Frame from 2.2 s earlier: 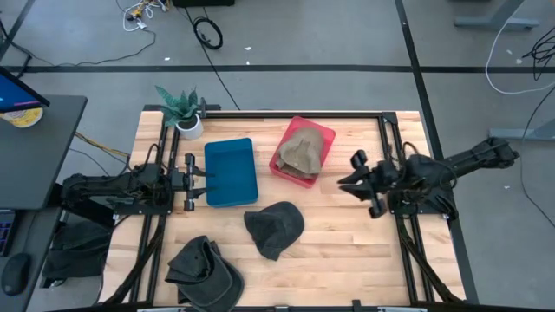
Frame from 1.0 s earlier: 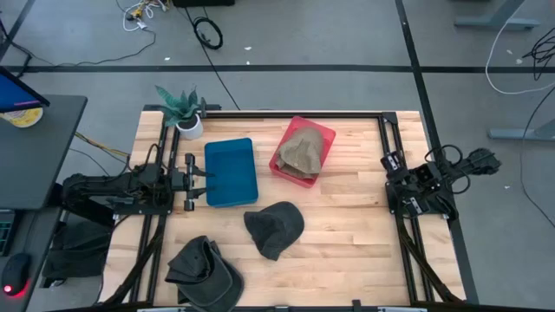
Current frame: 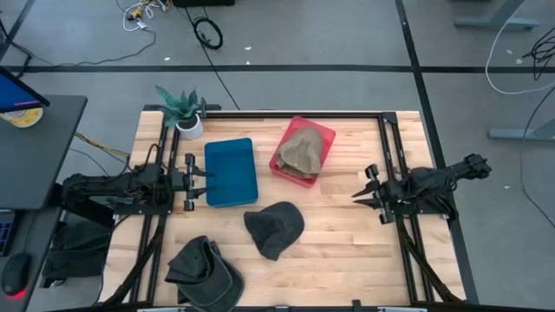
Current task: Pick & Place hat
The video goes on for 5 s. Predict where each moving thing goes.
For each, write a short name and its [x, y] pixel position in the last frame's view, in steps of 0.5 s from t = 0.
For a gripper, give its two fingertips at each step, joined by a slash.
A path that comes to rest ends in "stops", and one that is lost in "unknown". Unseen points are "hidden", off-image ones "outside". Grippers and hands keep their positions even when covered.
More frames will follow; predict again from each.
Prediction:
robot's left gripper: [216, 176]/[216, 187] [216, 176]/[216, 187] [216, 176]/[216, 187] [216, 176]/[216, 187] [217, 176]/[216, 186] [214, 162]/[215, 171] [209, 157]/[210, 164] [205, 168]/[201, 176] [192, 172]/[184, 180] [174, 180]/[162, 188] [170, 198]/[158, 208]

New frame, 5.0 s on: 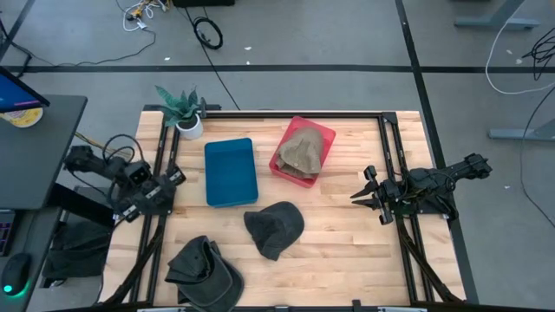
dark gray baseball cap: [274, 230] [274, 230] [274, 230] [274, 230] [274, 230] [275, 230] [283, 238] [282, 227] [266, 207] [246, 188] [228, 172]
robot's left gripper: [170, 196]/[157, 206] [191, 243]/[179, 254] [240, 243]/[235, 255] [265, 225]/[262, 236] [270, 211]/[268, 221] [269, 211]/[267, 217] [278, 226]/[278, 226] [275, 216]/[275, 216] [253, 198]/[253, 198] [225, 181]/[225, 181] [217, 169]/[217, 169]

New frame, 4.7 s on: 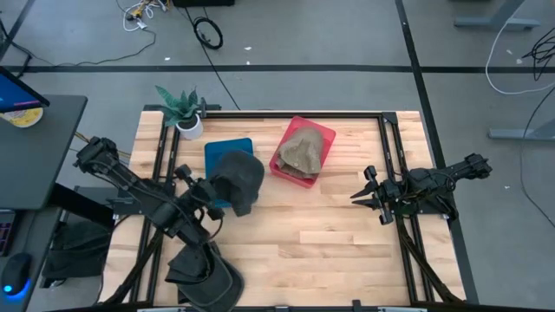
dark gray baseball cap: [237, 179] [221, 165] [225, 165] [230, 165] [229, 169] [229, 173] [228, 178] [228, 178] [227, 178] [228, 180] [232, 182]
robot's left gripper: [219, 175]/[219, 175] [209, 160]/[209, 161] [213, 160]/[214, 160] [217, 161]/[218, 162] [217, 161]/[223, 166] [225, 166]/[231, 176] [223, 194]/[224, 205] [231, 192]/[231, 203] [230, 183]/[231, 193] [232, 186]/[232, 187] [242, 182]/[242, 182]

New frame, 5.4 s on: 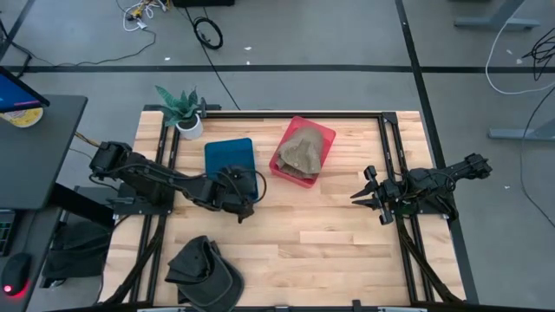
crumpled dark gray cap: [191, 262] [191, 262] [191, 262] [191, 262] [191, 262] [191, 262] [191, 262] [191, 265] [192, 273] [218, 263] [231, 244]
dark cap with light-edged brim: [211, 277] [211, 277] [211, 277] [211, 277] [211, 277] [211, 277] [211, 277] [211, 277] [214, 278] [237, 272] [240, 271]
robot's left gripper: [247, 185]/[248, 186] [247, 188]/[250, 194] [250, 192]/[253, 204] [243, 220]/[243, 234] [225, 259]/[220, 274] [225, 261]/[219, 274] [229, 259]/[224, 272] [226, 263]/[223, 270] [224, 267]/[223, 268] [234, 266]/[234, 266] [237, 250]/[237, 251]

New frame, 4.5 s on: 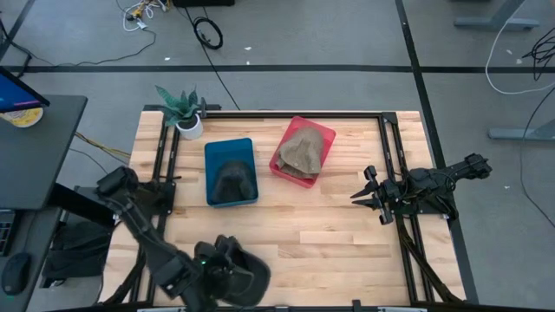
crumpled dark gray cap: [218, 263] [231, 244] [233, 215] [227, 181] [214, 166] [217, 161] [229, 162] [233, 163] [231, 163] [225, 166] [222, 167]
robot's left gripper: [234, 266]/[234, 266] [237, 250]/[237, 251] [232, 222]/[233, 223] [228, 186]/[228, 186] [215, 160]/[215, 161] [216, 154]/[216, 154] [216, 147]/[216, 148] [218, 149]/[219, 149] [217, 144]/[217, 144] [213, 143]/[219, 147] [202, 164]/[208, 173]

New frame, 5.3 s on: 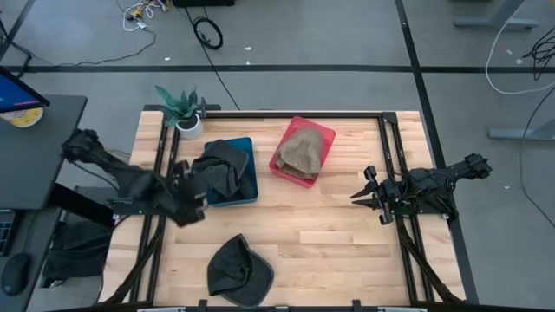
crumpled dark gray cap: [221, 167] [221, 167] [221, 167] [221, 167] [221, 167] [221, 167] [223, 169] [232, 176] stops
robot's left gripper: [207, 181]/[210, 192] [215, 194]/[216, 204] [215, 193]/[216, 203] [212, 181]/[213, 190] [218, 182]/[219, 191] [218, 182]/[219, 184] [223, 176]/[223, 176] [237, 181]/[237, 181] [232, 187]/[232, 187] [230, 188]/[233, 195] [233, 199]/[237, 211]

